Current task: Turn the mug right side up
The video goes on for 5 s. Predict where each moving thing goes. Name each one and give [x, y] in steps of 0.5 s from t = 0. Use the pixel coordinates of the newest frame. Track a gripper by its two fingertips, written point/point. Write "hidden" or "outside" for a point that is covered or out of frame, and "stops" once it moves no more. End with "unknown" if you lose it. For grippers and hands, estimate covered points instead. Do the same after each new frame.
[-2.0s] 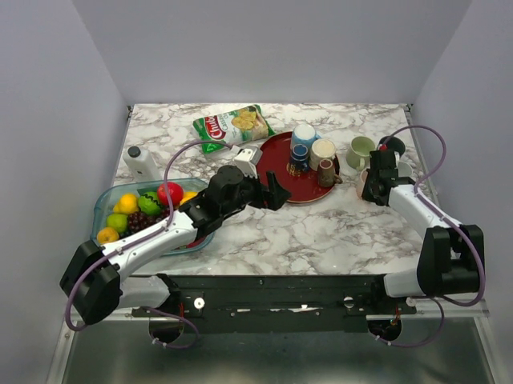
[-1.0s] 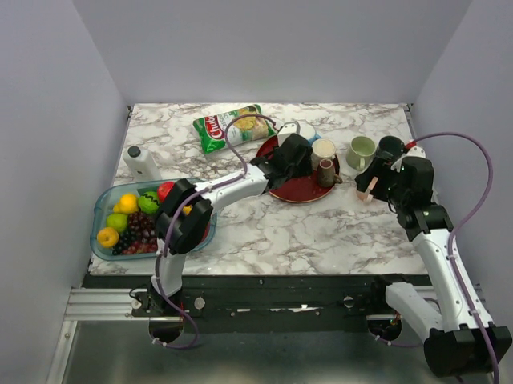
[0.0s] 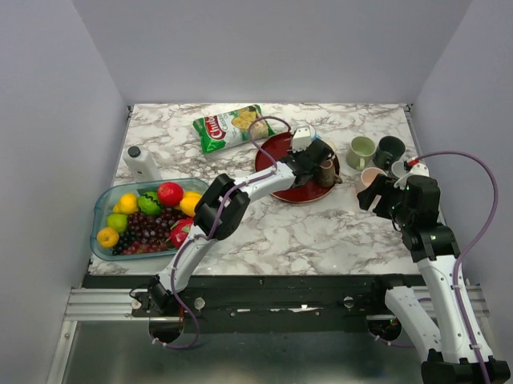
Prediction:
dark blue mug: hidden hidden hidden hidden hidden hidden hidden hidden hidden [311, 135] [331, 138]
robot's left gripper: [300, 166]/[304, 165] [293, 170]/[296, 170] [277, 181]/[287, 180] [279, 178]/[289, 177] [280, 173]/[291, 172] [277, 177]/[288, 176] [276, 175]/[284, 174] [278, 173]/[279, 173] [280, 167]/[281, 166] [310, 151]/[310, 150] [328, 153]/[328, 153]
robot's right gripper: [360, 194]/[382, 200] [360, 194]/[382, 200] [358, 197]/[380, 203] [357, 198]/[378, 204] [357, 199]/[378, 205] [356, 199]/[378, 205] [356, 199]/[378, 205] [356, 199]/[377, 205] [343, 195]/[364, 199] [337, 177]/[343, 178] [334, 168]/[332, 167]

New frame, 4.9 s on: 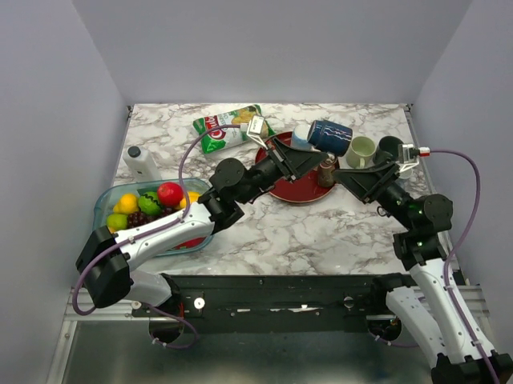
dark blue mug: [329, 138] [335, 140] [337, 140] [339, 138] [369, 153] [393, 178] hidden hidden hidden [399, 206] [399, 206]
robot's left gripper: [326, 152]/[326, 152] [331, 157]/[332, 157] [331, 157]/[331, 157] [326, 166]/[335, 169] [297, 175]/[316, 178] [286, 179]/[308, 182] [282, 182]/[304, 185] [280, 182]/[303, 185] [279, 186]/[302, 187] [296, 181]/[321, 178] [300, 186]/[324, 180]
robot's right gripper: [334, 170]/[333, 169] [338, 162]/[336, 160] [335, 158]/[335, 158] [337, 158]/[337, 158] [367, 163]/[367, 163] [390, 198]/[390, 198] [400, 214]/[400, 214] [399, 214]/[400, 215] [392, 199]/[413, 213] [389, 180]/[413, 196] [346, 175]/[365, 180]

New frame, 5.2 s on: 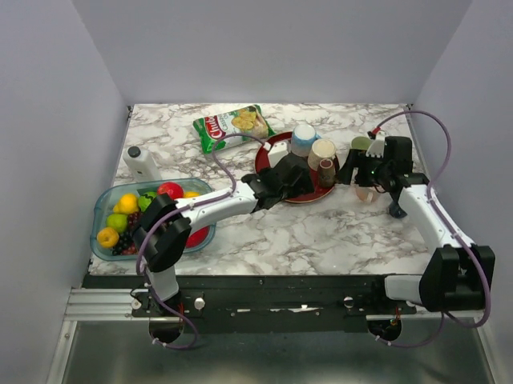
brown patterned mug: [326, 173] [326, 173] [326, 173] [323, 174] [317, 170] [309, 161] [297, 150] [284, 156] stops
robot's left gripper: [287, 190]/[311, 185] [273, 188]/[298, 185] [264, 191]/[288, 187] [261, 188]/[285, 184] [259, 192]/[282, 187] [257, 194]/[279, 191] [283, 180]/[294, 188] [285, 178]/[288, 187] [287, 180]/[288, 183] [282, 178]/[283, 180] [283, 176]/[284, 178]
robot's right gripper: [336, 176]/[355, 177] [330, 172]/[344, 167] [330, 178]/[339, 173] [326, 181]/[332, 178] [329, 179]/[329, 179] [314, 168]/[314, 168] [295, 167]/[295, 167] [286, 172]/[286, 172] stops

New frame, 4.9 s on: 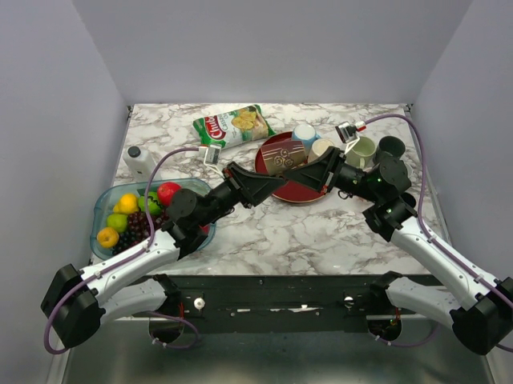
brown patterned mug: [284, 157] [285, 156] [273, 154] hidden hidden hidden hidden hidden hidden hidden hidden
robot's left gripper: [283, 177]/[284, 178] [284, 176]/[284, 176] [274, 173]/[274, 173] [244, 179]/[244, 179] [229, 189]/[229, 189] [222, 187]/[227, 187] [215, 182]/[233, 182] [205, 170]/[233, 170] [213, 177]/[240, 180] [217, 178]/[243, 182] [217, 179]/[243, 183]
robot's right gripper: [284, 175]/[284, 175] [284, 173]/[284, 173] [287, 178]/[294, 177] [299, 184]/[318, 185] [302, 188]/[322, 189] [301, 189]/[322, 191] [306, 183]/[331, 183] [315, 163]/[340, 152] [326, 162]/[345, 152] [320, 170]/[332, 162] [322, 174]/[329, 169]

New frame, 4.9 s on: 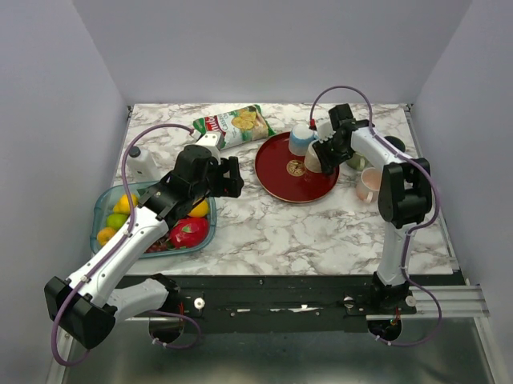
cream mug: [317, 157] [317, 157] [316, 157] [315, 158] [312, 162] [301, 150] [292, 152] [293, 153] [297, 152] [271, 151] hidden
robot's left gripper: [217, 179]/[243, 182] [216, 181]/[242, 185] [217, 183]/[243, 186] [218, 184]/[244, 186] [221, 188]/[246, 190] [251, 190]/[266, 194] [285, 184]/[291, 194] [297, 180]/[300, 183] [299, 179]/[299, 180] [285, 181]/[286, 181] [246, 181]/[249, 181]
robot's right gripper: [322, 172]/[330, 168] [322, 174]/[330, 170] [321, 167]/[330, 162] [325, 163]/[325, 163] [321, 171]/[321, 171] [309, 166]/[309, 166] [301, 171]/[301, 171] [300, 173]/[300, 173] [302, 175]/[302, 175] [305, 182]/[310, 178] [307, 186]/[319, 184]

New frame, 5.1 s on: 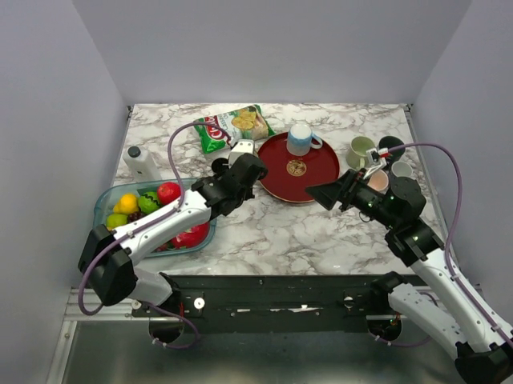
robot's left gripper: [242, 185]/[245, 185] [234, 187]/[236, 188] [242, 189]/[244, 189] [240, 190]/[242, 190] [241, 191]/[243, 191] [242, 192]/[247, 192] [237, 192]/[251, 192] [231, 179]/[256, 179] [250, 160]/[275, 161] [251, 165]/[276, 166] [250, 171]/[274, 172]
robot's right gripper: [307, 187]/[319, 185] [308, 192]/[322, 190] [307, 193]/[321, 191] [307, 193]/[321, 191] [305, 193]/[319, 192] [302, 178]/[324, 173] [302, 166]/[323, 150] [307, 158]/[324, 142] [319, 119]/[330, 120] [312, 125]/[314, 127] [311, 127]/[313, 129]

